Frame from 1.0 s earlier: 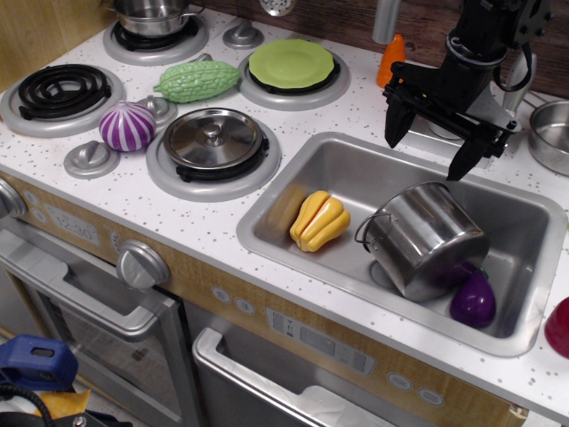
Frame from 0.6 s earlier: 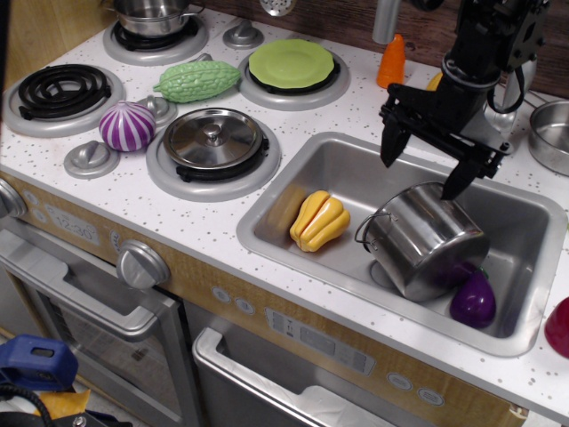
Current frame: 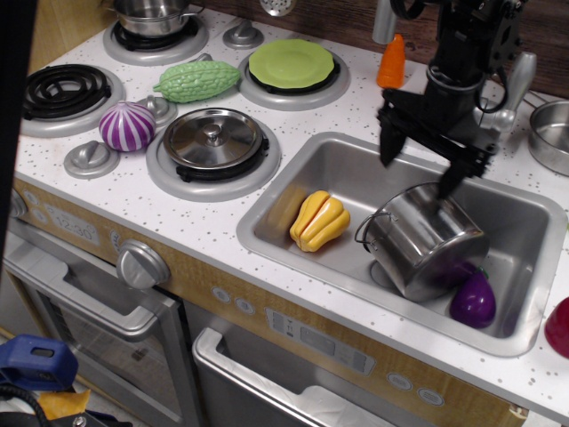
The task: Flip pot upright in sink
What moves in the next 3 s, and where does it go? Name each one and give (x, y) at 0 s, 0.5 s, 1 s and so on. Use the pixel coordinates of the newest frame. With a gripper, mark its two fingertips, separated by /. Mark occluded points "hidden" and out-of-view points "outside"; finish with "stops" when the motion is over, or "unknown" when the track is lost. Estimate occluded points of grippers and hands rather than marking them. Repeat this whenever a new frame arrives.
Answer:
steel pot: (425, 241) (425, 241) (428, 243) (435, 256) (428, 253) (416, 244) (409, 238)
black robot gripper: (385, 165)/(441, 198) (374, 180)/(433, 186) (390, 205)/(453, 199) (407, 236)/(484, 221) (423, 242)/(483, 230) (437, 240)/(472, 234) (446, 238)/(466, 237)

